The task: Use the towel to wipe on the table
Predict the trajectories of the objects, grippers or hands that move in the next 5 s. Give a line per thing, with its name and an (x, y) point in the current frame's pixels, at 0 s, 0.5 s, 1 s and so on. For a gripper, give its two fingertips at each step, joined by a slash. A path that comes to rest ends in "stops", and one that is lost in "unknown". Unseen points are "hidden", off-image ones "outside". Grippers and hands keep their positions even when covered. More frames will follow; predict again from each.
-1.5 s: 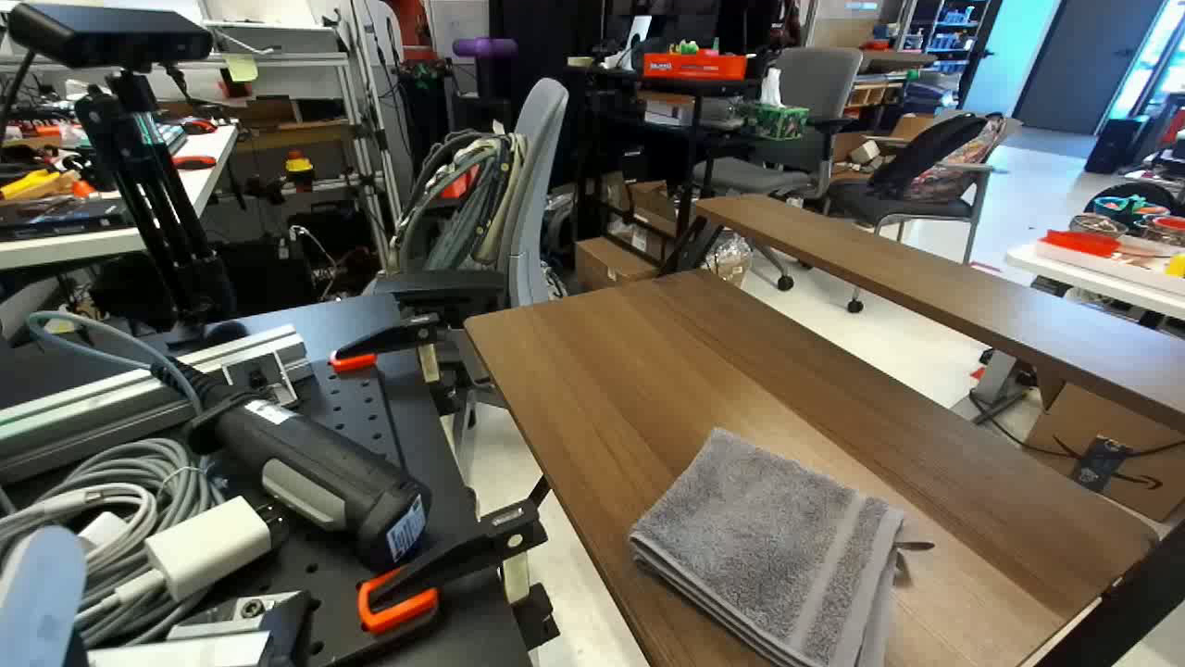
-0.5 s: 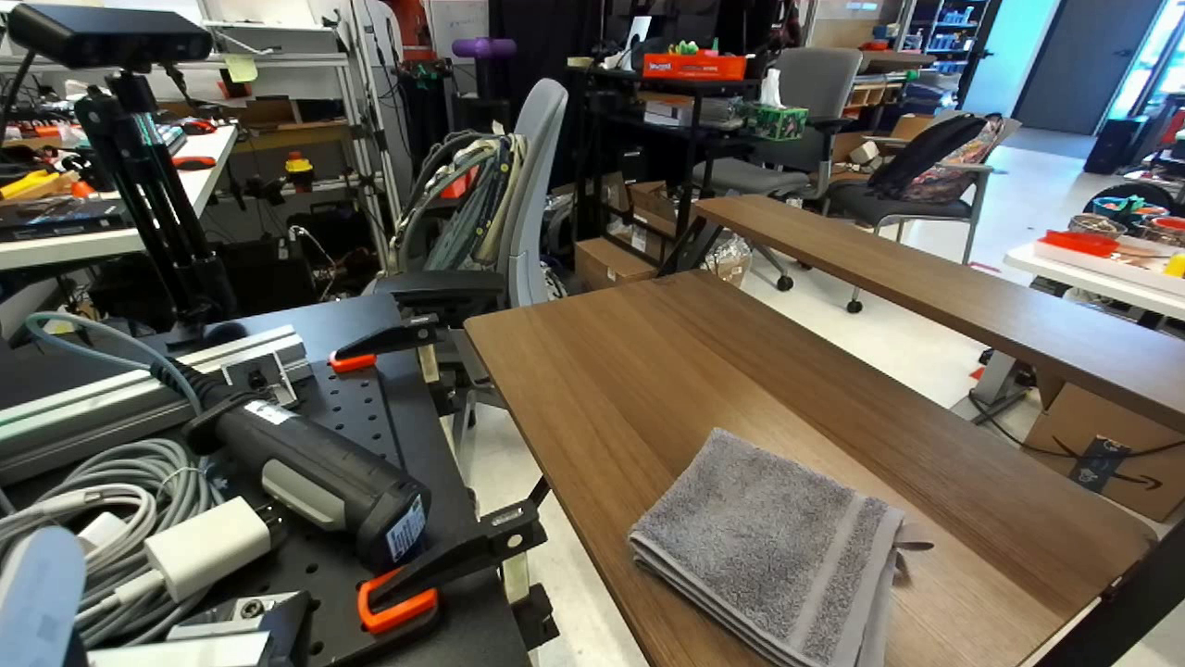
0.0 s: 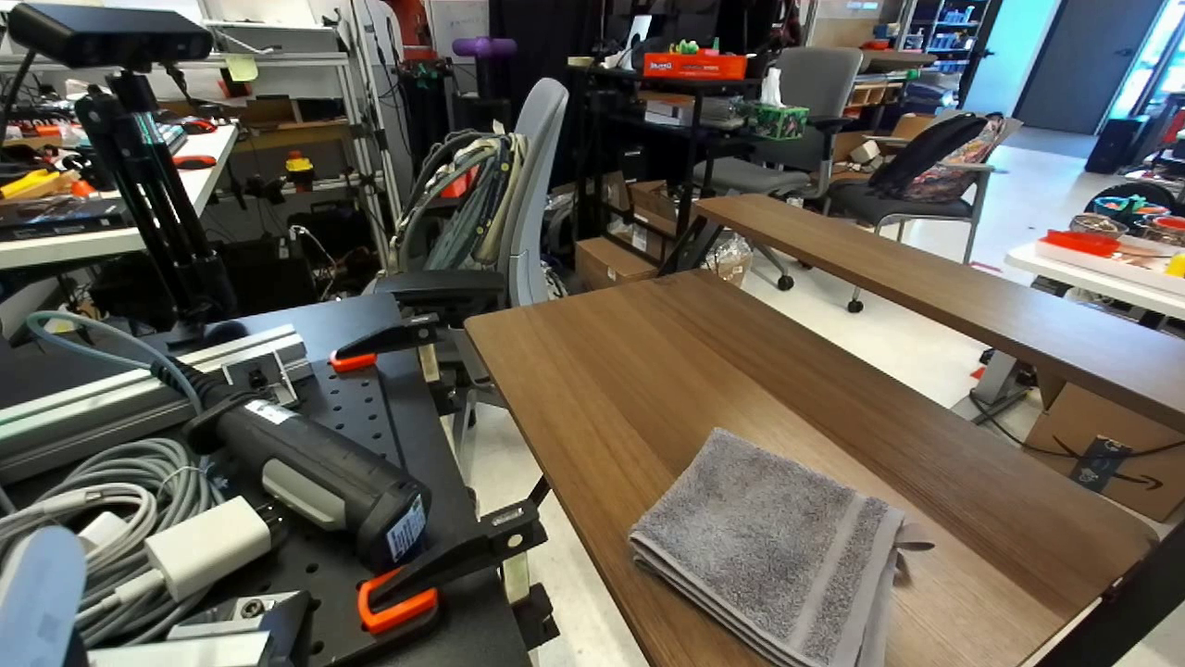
gray folded towel: (776, 545) (776, 545) (776, 545) (776, 545) (776, 545) (776, 545) (776, 545) (776, 545) (776, 545) (776, 545) (761, 521)
gripper: outside (860, 249)/(693, 187) (914, 405)/(732, 291) (926, 407)/(742, 293) (926, 407)/(742, 293) (882, 398)/(723, 293) (851, 407)/(740, 320) (833, 496)/(747, 410) (832, 540)/(754, 451) (827, 560)/(756, 475) (799, 548)/(736, 474)

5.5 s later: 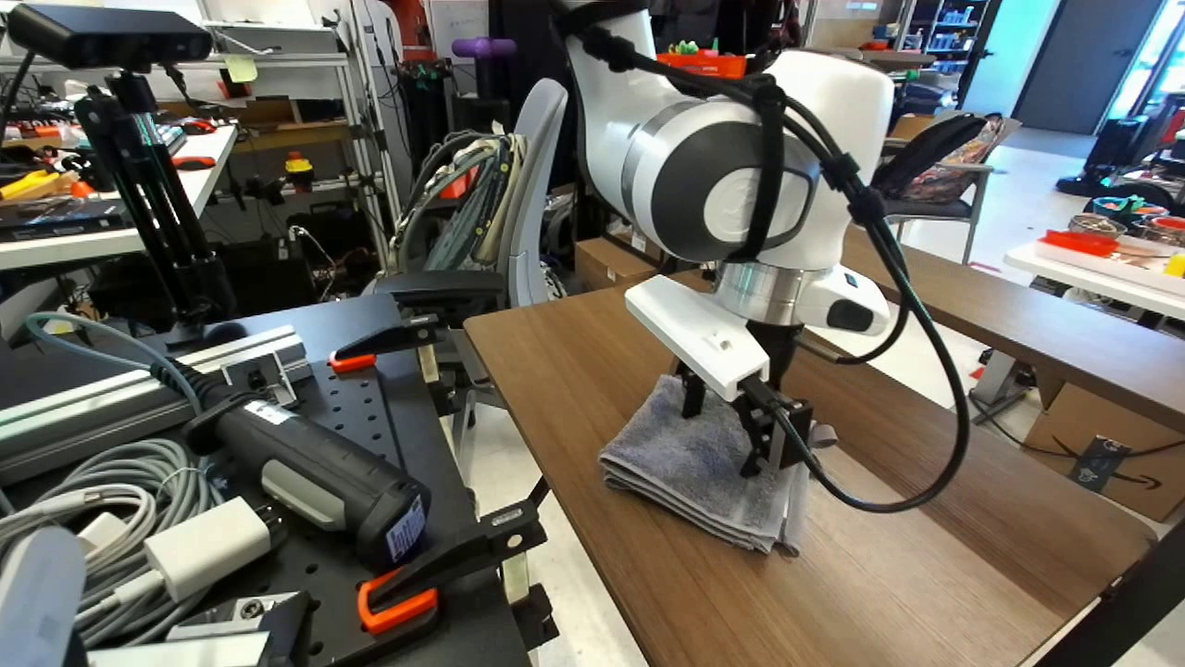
gray folded towel: (715, 461) (677, 414) (670, 406) (670, 406) (670, 406) (694, 415) (733, 430) (747, 437) (748, 437) (735, 428) (719, 417)
gripper: (748, 476)/(692, 420) (707, 428)/(660, 383) (689, 381)/(646, 342) (692, 359)/(649, 320) (695, 387)/(653, 346) (710, 421)/(669, 377) (766, 442)/(720, 393) (847, 496)/(795, 430) (886, 495)/(832, 423) (805, 495)/(752, 426) (742, 469)/(690, 416)

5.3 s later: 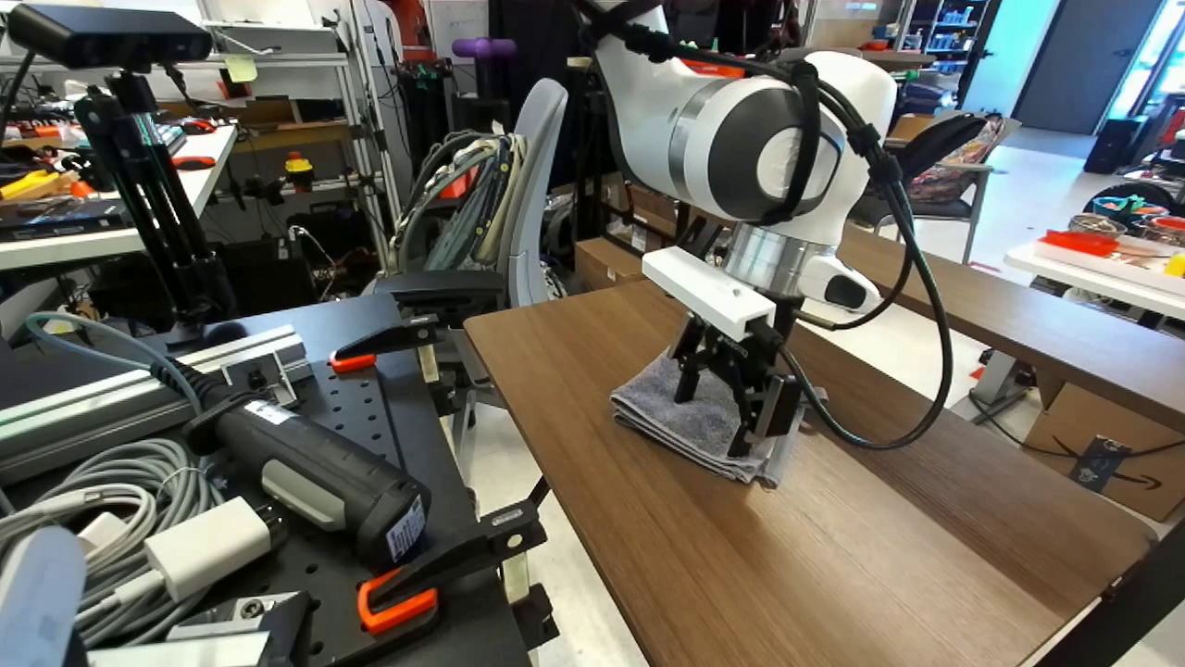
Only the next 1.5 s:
gray folded towel: (711, 411) (696, 388) (682, 364) (670, 345)
gripper: (735, 455)/(684, 406) (725, 427)/(678, 387) (695, 400)/(655, 368) (680, 379)/(644, 351)

